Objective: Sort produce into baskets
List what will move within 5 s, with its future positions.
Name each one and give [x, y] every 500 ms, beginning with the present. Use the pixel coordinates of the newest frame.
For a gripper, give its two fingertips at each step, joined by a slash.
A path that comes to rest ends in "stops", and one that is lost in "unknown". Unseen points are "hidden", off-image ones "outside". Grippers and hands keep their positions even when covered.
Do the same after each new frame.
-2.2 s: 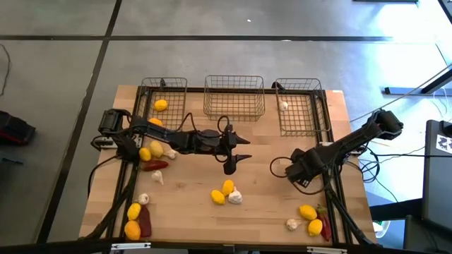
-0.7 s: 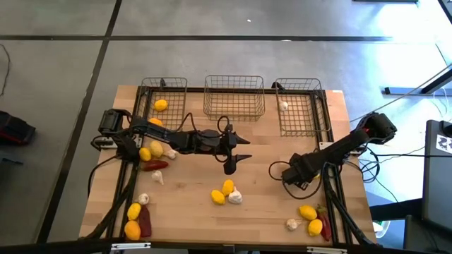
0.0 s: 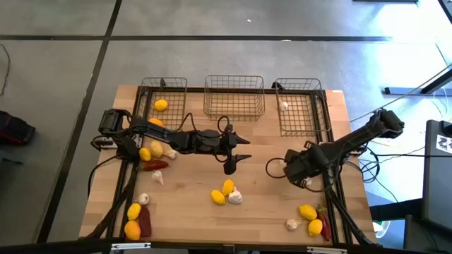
yellow lemon: hidden [288, 153] [275, 147] [265, 148] [258, 146] [252, 143] [251, 143] [250, 142] [244, 140] [229, 131] hidden
robot's left gripper: [250, 144]/[251, 156] [250, 144]/[251, 156] [253, 141]/[254, 153] [254, 143]/[255, 155] [253, 141]/[255, 153] [252, 137]/[255, 148] [252, 137]/[254, 147] [252, 138]/[254, 147] [247, 138]/[249, 147] [222, 121]/[227, 130] [188, 104]/[195, 111]
robot's right gripper: [298, 169]/[300, 163] [289, 156]/[291, 149] [275, 151]/[277, 144] [265, 153]/[266, 145] [258, 149]/[259, 142] [252, 147]/[253, 140] [250, 148]/[252, 140] [249, 151]/[251, 139] [262, 155]/[265, 143] [268, 153]/[271, 142] [266, 157]/[268, 145]

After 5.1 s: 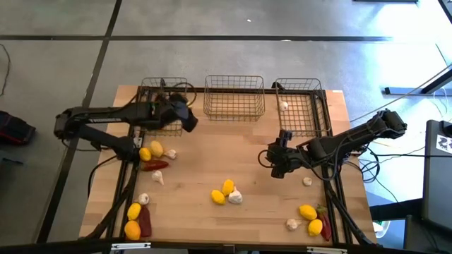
yellow lemon: hidden hidden [166, 105] hidden hidden hidden hidden hidden [164, 114] [164, 114] hidden
robot's left gripper: [183, 101]/[190, 107] [164, 90]/[172, 95] [165, 93]/[172, 98] [163, 101]/[170, 107] [159, 101]/[166, 107] [162, 104]/[167, 110] [162, 112]/[168, 118] [163, 111]/[170, 119] [164, 102]/[171, 111] [176, 104]/[183, 114] [193, 123]/[198, 134]

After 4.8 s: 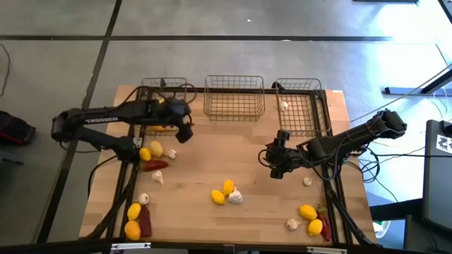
white garlic bulb with stem: [170, 154] [170, 154] [170, 154] hidden hidden hidden hidden hidden [216, 153] [222, 146] [234, 140]
robot's left gripper: [189, 115]/[194, 125] [192, 135]/[195, 146] [182, 144]/[185, 155] [177, 149]/[181, 160] [171, 150]/[175, 160] [170, 151]/[172, 162] [173, 154]/[174, 159] [189, 154]/[190, 159] [215, 153]/[215, 159] [226, 145]/[226, 151] [237, 138]/[238, 144]
robot's right gripper: [263, 158]/[266, 146] [263, 158]/[265, 146] [263, 158]/[265, 146] [262, 158]/[264, 146] [262, 158]/[264, 146] [262, 158]/[264, 146] [261, 158]/[263, 146] [261, 158]/[262, 147] [260, 158]/[262, 146] [256, 153]/[257, 141] [247, 147]/[249, 134]

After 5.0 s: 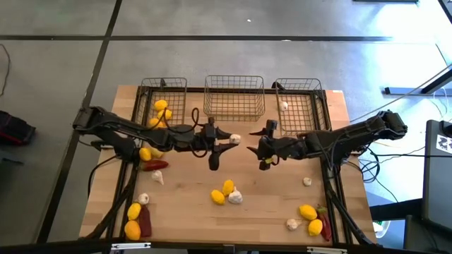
white garlic bulb with stem: [234, 140] [242, 140] [243, 143] [247, 139] [260, 125] [278, 107] [283, 106] [289, 106] stops
robot's left gripper: [237, 138]/[238, 144] [245, 140]/[246, 145] [246, 141]/[247, 146] [245, 139]/[247, 148] [242, 145]/[244, 154] stops
robot's right gripper: [247, 147]/[249, 134] [243, 150]/[244, 138] [243, 147]/[244, 143] [244, 145]/[244, 144] [261, 126]/[261, 125] [284, 100]/[285, 99] [293, 99]/[294, 98] [296, 107]/[296, 107] [295, 112]/[295, 111] [294, 115]/[296, 114] [294, 118]/[297, 115]

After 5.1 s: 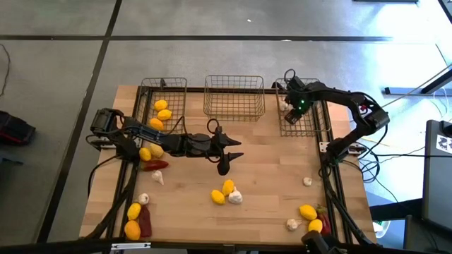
robot's right gripper: [295, 117]/[298, 114] [298, 111]/[302, 108] [301, 114]/[305, 111] [295, 126]/[298, 122] [298, 136]/[301, 132] [302, 147]/[305, 142] [303, 158]/[306, 153] [307, 167]/[309, 162] [309, 175]/[310, 169] [309, 182]/[310, 177] [311, 184]/[312, 178]

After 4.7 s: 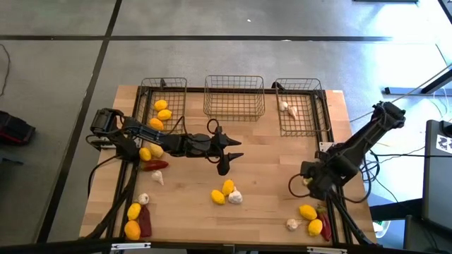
robot's right gripper: [310, 182]/[311, 176] [312, 183]/[313, 178] [311, 183]/[312, 177] [310, 185]/[310, 179] [311, 185]/[312, 180] [307, 182]/[308, 177] [307, 183]/[308, 178] [308, 181]/[308, 181] [304, 180]/[304, 180] [297, 164]/[297, 164] [293, 143]/[293, 143]

